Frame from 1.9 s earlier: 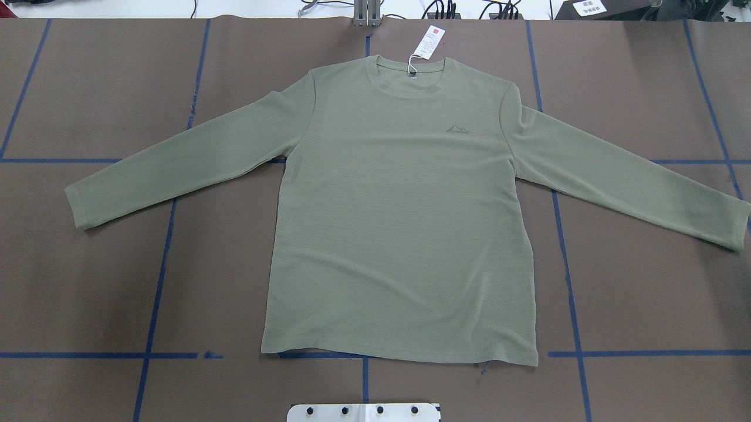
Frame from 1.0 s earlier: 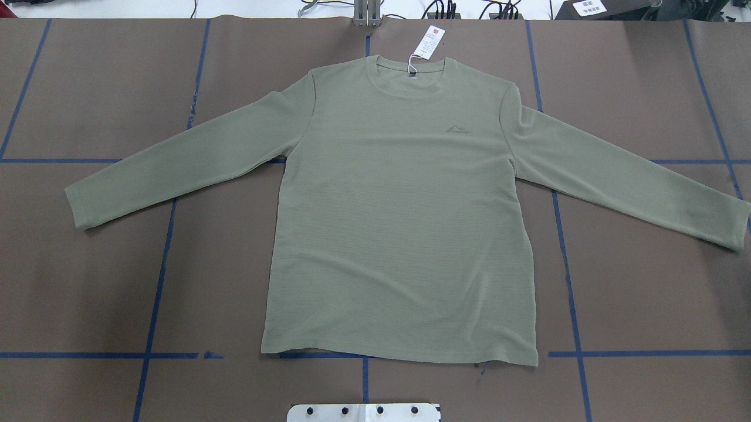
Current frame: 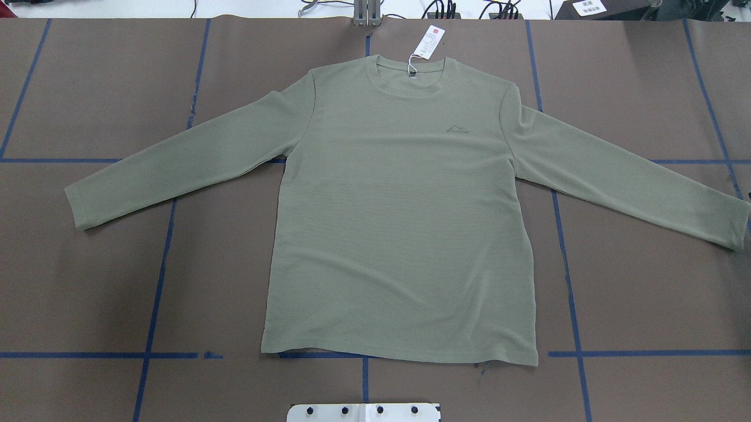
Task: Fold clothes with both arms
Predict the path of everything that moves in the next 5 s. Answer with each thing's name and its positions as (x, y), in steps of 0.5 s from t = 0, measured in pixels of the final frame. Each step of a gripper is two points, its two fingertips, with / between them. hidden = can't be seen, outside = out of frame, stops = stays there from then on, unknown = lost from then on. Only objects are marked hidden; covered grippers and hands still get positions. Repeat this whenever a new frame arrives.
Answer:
green long-sleeve shirt: (406, 204) (406, 204) (406, 204) (406, 204) (406, 204) (404, 204) (393, 204) (379, 204) (370, 206) stops
robot's right gripper: outside (741, 199)/outside (733, 199)/outside (735, 204)/outside (735, 207)/outside (734, 200)/(735, 200) (677, 166)/(678, 166) (505, 124)/(506, 125) (354, 93)/(355, 94) (306, 116)/(307, 117) (301, 121)/(302, 122)

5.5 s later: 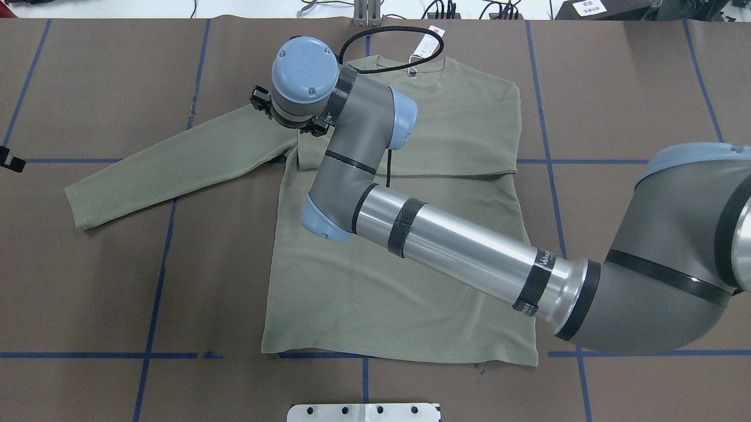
green long-sleeve shirt: (368, 206) (368, 206) (368, 206) (368, 206) (368, 206) (371, 207) (373, 207) (375, 207) (390, 209) (400, 213) (400, 213)
robot's left gripper: outside/(18, 166) (35, 176)/(72, 177) (44, 186)/(81, 187) (53, 189)/(87, 191) (59, 191)/(85, 192) (66, 195)/(87, 196) (89, 188)/(90, 188) (127, 162)/(127, 162) (253, 133)/(254, 133) (416, 117)/(417, 116) (472, 126)/(473, 126)
robot's right gripper: (276, 117)/(301, 128) (302, 110)/(344, 132) (368, 117)/(409, 140) (379, 122)/(420, 144) (380, 122)/(421, 144) (381, 122)/(421, 144) (382, 124)/(423, 145) (423, 137)/(464, 157) (529, 136)/(571, 149) (605, 146)/(648, 153) (644, 153)/(688, 158)

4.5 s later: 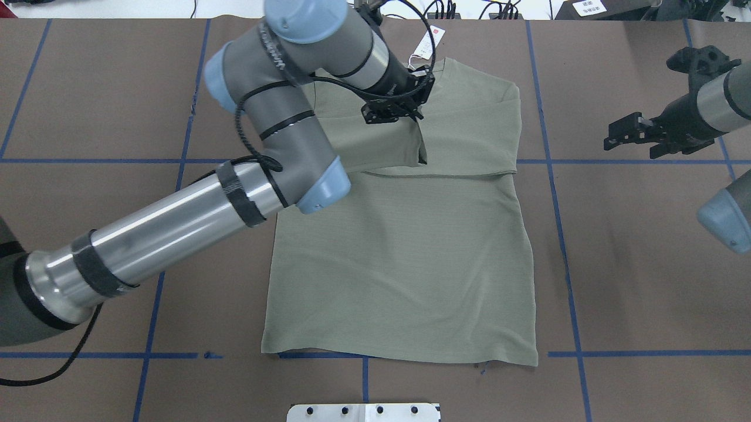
robot's left gripper: (419, 117)/(420, 117) (473, 127)/(474, 126) (491, 139)/(491, 138) (483, 144)/(507, 128) (456, 164)/(495, 143) (353, 179)/(394, 169) (318, 182)/(358, 173) (305, 186)/(345, 177) (299, 189)/(339, 180) stops
robot's right gripper: (607, 146)/(649, 154) (645, 153)/(689, 158) (657, 159)/(701, 164) (663, 167)/(706, 171) (626, 173)/(668, 183) (535, 227)/(575, 249) (497, 316)/(538, 339) (504, 353)/(541, 375) (511, 355)/(543, 374) (516, 356)/(543, 372) (529, 360)/(541, 367)

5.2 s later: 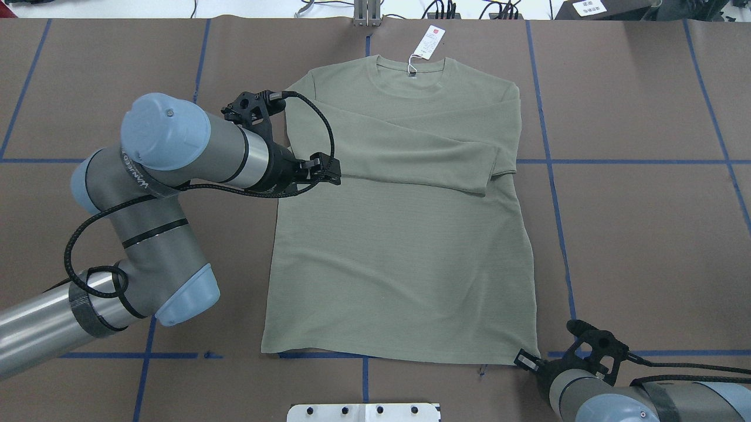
green long-sleeve shirt: (401, 215) (401, 215) (402, 215) (402, 216) (402, 216) (402, 216) (402, 216) (402, 221) (401, 243) (400, 234) (396, 206)
robot's left gripper: (299, 189)/(339, 180) (306, 204)/(344, 187) (286, 278)/(327, 260) (256, 330)/(296, 311) (252, 348)/(289, 331) (263, 345)/(280, 338) (272, 343)/(272, 343) (254, 356)/(254, 356) (255, 403)/(255, 403) (255, 366)/(255, 366) (252, 246)/(252, 246)
robot's right gripper: (536, 363)/(538, 364) (536, 364)/(537, 364) (541, 367)/(541, 367) (541, 368)/(541, 368) (540, 368)/(540, 368) (540, 368)/(540, 368) (540, 367)/(540, 367) (539, 367)/(539, 367) (553, 384)/(553, 384) (558, 354)/(559, 354) (537, 263)/(537, 263)

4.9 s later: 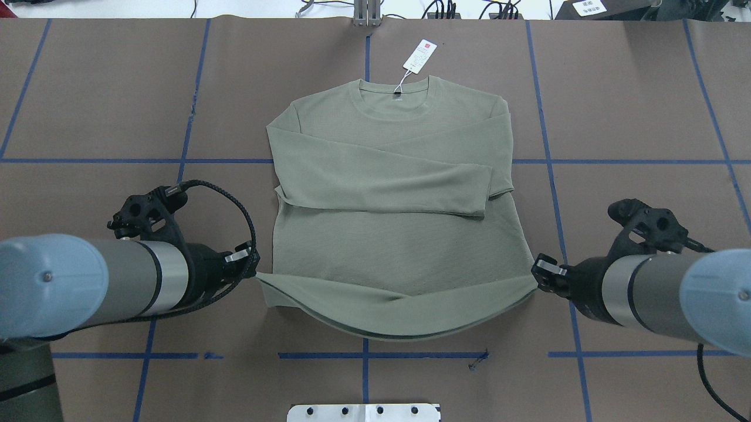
green long-sleeve shirt: (397, 211) (394, 181) (398, 174) (395, 171) (395, 171) (395, 171) (396, 171) (396, 169) (396, 167) stops
robot's left gripper: (251, 266)/(252, 265) (244, 158)/(244, 158) (246, 109)/(246, 109) (251, 102)/(251, 102) (263, 117)/(264, 117) (273, 137)/(288, 133) (279, 152)/(294, 148) (284, 161)/(297, 158) (290, 146)/(291, 146) (266, 103)/(267, 102) (266, 93)/(266, 93)
robot's right gripper: (542, 280)/(543, 280) (537, 179)/(537, 179) (524, 123)/(524, 123) (509, 106)/(509, 106) (505, 104)/(506, 104) (504, 104)/(505, 104) (504, 103)/(504, 103) (503, 103)/(503, 103) (503, 103)/(503, 103) (511, 99)/(512, 99) (512, 100)/(512, 100)

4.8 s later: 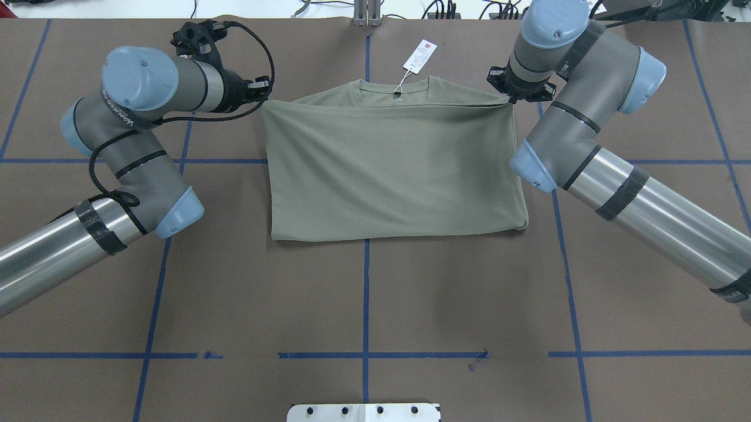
green long-sleeve shirt: (395, 163) (395, 162) (394, 161) (395, 161) (395, 162) (395, 162) (395, 162) (395, 162) (397, 162) (414, 188) (446, 236)
robot's left gripper: (265, 96)/(265, 96) (265, 93)/(266, 93) (263, 96)/(265, 96) (254, 98)/(275, 92) (254, 93)/(276, 87) (251, 94)/(273, 88) (252, 94)/(273, 88) (252, 95)/(273, 89) (252, 95)/(273, 89) (255, 95)/(276, 88) (261, 116)/(282, 110)
robot's right gripper: (513, 100)/(513, 100) (512, 104)/(512, 104) (506, 105)/(516, 108) (497, 100)/(519, 107) (513, 134)/(539, 146) (512, 180)/(538, 197) (503, 202)/(528, 219) (508, 208)/(527, 222) (521, 217)/(524, 219) (530, 237)/(531, 238) (541, 342)/(543, 343)

